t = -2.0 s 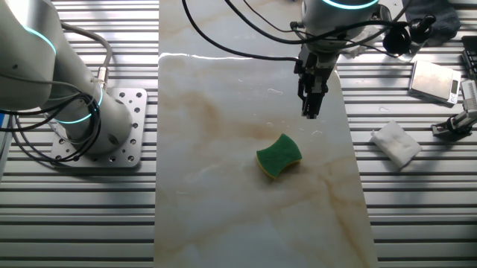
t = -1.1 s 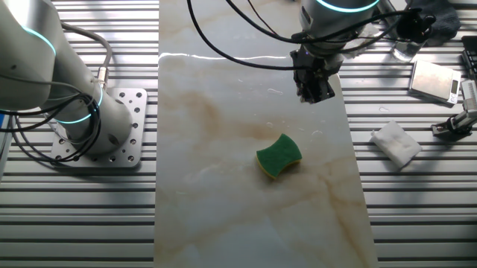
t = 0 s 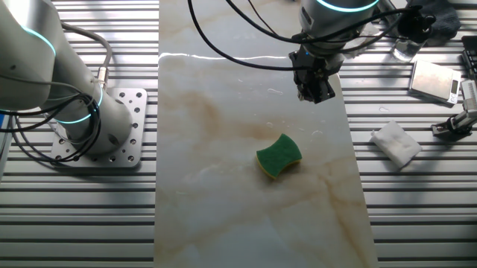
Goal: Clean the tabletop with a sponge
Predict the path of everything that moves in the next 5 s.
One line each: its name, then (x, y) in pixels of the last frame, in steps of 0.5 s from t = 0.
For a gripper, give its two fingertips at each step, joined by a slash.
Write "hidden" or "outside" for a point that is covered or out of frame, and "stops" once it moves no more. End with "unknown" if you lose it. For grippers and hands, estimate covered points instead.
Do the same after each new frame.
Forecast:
gripper: (303, 95)/(304, 98) (303, 95)/(304, 98) (303, 95)/(304, 98) (295, 119)/(295, 119) (291, 135)/(291, 135) (289, 137)/(289, 137) (288, 142)/(288, 142) (288, 144)/(289, 147) (282, 139)/(293, 153) (278, 136)/(292, 155) (278, 136)/(292, 155)

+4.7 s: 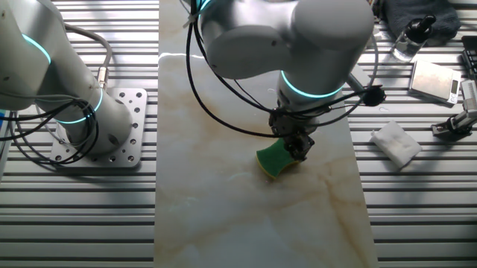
gripper: (278, 136)/(292, 155) (278, 136)/(292, 155) (278, 136)/(293, 155) (278, 136)/(292, 155) (276, 143)/(290, 162) (271, 141)/(289, 164) (269, 144)/(289, 167) (270, 147)/(287, 167) (273, 151)/(284, 164) (276, 155)/(281, 161) (276, 155)/(281, 160)

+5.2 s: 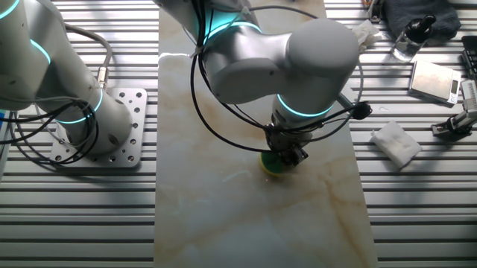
green and yellow sponge: (279, 156) (279, 156) (279, 157) (278, 157) (278, 157) (279, 156) (279, 156) (280, 155) (282, 153) (287, 148) (294, 143)
gripper: (276, 154)/(281, 160) (277, 154)/(281, 160) (275, 153)/(282, 161) (271, 149)/(286, 165) (270, 149)/(285, 165) (271, 150)/(285, 165) (272, 152)/(283, 163) (274, 151)/(284, 162) (276, 150)/(286, 161) (282, 145)/(292, 156) (291, 138)/(300, 149)

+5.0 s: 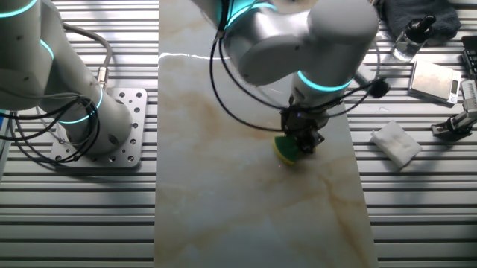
green and yellow sponge: (294, 143) (301, 131) (290, 131) (279, 130) (272, 129) (270, 124) (270, 119) (269, 113) stops
gripper: (290, 138)/(300, 150) (296, 127)/(305, 138) (282, 123)/(291, 133) (271, 122)/(280, 133) (266, 122)/(274, 133) (266, 117)/(273, 129) (267, 113)/(273, 124) (266, 106)/(272, 118) stops

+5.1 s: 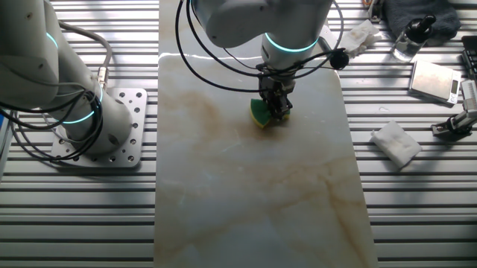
green and yellow sponge: (270, 111) (270, 111) (269, 110) (267, 108) (266, 105) (265, 103) (264, 98) (263, 90) (262, 85) stops
gripper: (266, 104)/(272, 116) (266, 104)/(272, 116) (266, 104)/(272, 116) (263, 98)/(272, 115) (261, 95)/(270, 113) (262, 95)/(268, 108) (261, 92)/(267, 104) (261, 84)/(265, 96) (258, 78)/(263, 90) stops

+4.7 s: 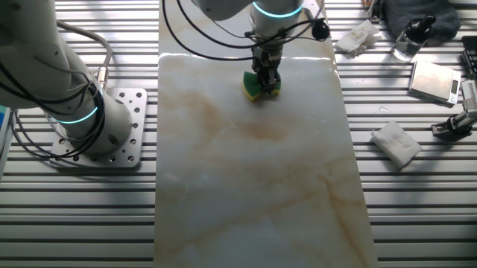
green and yellow sponge: (262, 85) (266, 87) (271, 89) (272, 90) (271, 90) (271, 90) (271, 90) (272, 90) (272, 90) (275, 90) (278, 90)
gripper: (260, 79)/(264, 91) (264, 81)/(269, 93) (269, 83)/(273, 95) (269, 84)/(274, 96) (267, 77)/(277, 99) (267, 78)/(276, 98) (268, 80)/(276, 97) (268, 80)/(275, 96) (269, 83)/(274, 94) (271, 83)/(276, 95) (276, 84)/(281, 95)

